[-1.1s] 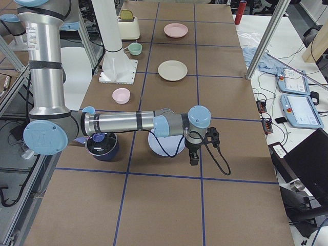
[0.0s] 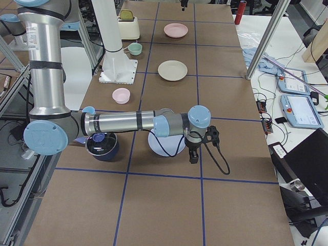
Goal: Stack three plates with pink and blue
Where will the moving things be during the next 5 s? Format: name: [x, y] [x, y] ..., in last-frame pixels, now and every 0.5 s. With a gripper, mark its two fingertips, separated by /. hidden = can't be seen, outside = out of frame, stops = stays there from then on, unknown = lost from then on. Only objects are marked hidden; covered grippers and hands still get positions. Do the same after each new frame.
pink plate: [176, 30] [176, 30] [176, 30] [176, 30] [177, 36] [177, 42] [178, 47] [174, 56] [173, 65] [173, 70] [173, 70]
left gripper: [183, 11]/[183, 10] [180, 21]/[180, 20] [179, 25]/[179, 24] [179, 26]/[179, 25] [180, 31]/[180, 30] [180, 36]/[180, 35] [180, 41]/[180, 40] [176, 49]/[176, 48] [175, 54]/[175, 52] [179, 49]/[179, 48] [184, 42]/[184, 41]
right gripper: [194, 163]/[194, 160] [193, 163]/[193, 160] [193, 163]/[193, 160] [193, 163]/[193, 160] [193, 162]/[193, 159] [194, 161]/[194, 158] [194, 160]/[194, 157] [194, 159]/[194, 156] [190, 157]/[189, 154] [184, 156]/[183, 153] [180, 155]/[180, 152]

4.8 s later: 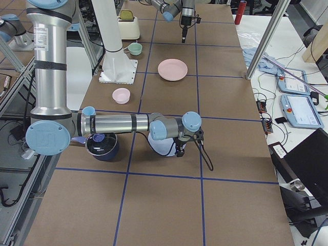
light blue plate: [167, 141] [168, 138] [170, 134] [172, 131] [173, 107] [174, 80] [174, 65] [173, 68] stops
left gripper: [183, 43]/[183, 42] [184, 41]/[184, 40] [185, 39]/[185, 38] [185, 37]/[185, 36] [186, 33]/[186, 32] [187, 29]/[187, 27] [187, 26]/[187, 24] [187, 26]/[187, 24] [186, 19]/[186, 17] outside outside
right gripper: [180, 157]/[180, 154] [180, 153]/[180, 150] [179, 150]/[179, 147] [179, 146]/[179, 144] [179, 120]/[179, 118] [180, 92]/[180, 90] [180, 74]/[180, 72] [179, 78]/[179, 75] [180, 99]/[180, 96] [183, 130]/[183, 127] [185, 159]/[185, 156]

